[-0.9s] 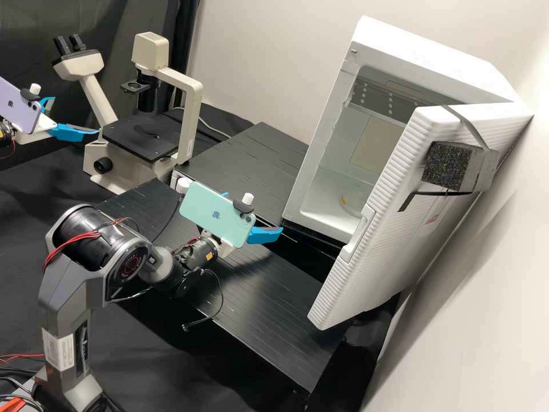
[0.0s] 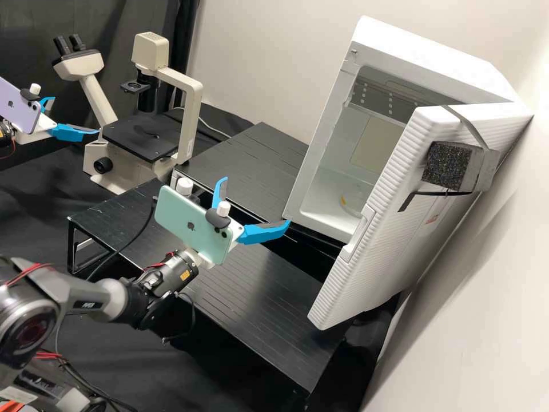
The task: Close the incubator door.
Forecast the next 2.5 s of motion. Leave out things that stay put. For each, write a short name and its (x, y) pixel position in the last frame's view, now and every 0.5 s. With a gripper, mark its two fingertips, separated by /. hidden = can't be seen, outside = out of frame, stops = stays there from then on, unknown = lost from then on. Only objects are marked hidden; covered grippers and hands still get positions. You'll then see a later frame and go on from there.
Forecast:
white incubator door: (415, 207) (415, 207) (415, 207) (415, 207) (410, 200) (401, 189)
right gripper: (290, 221)/(226, 178) (324, 261)/(267, 203) (358, 301)/(307, 228) (361, 298)/(312, 223) (353, 283)/(303, 210) (337, 264)/(285, 195)

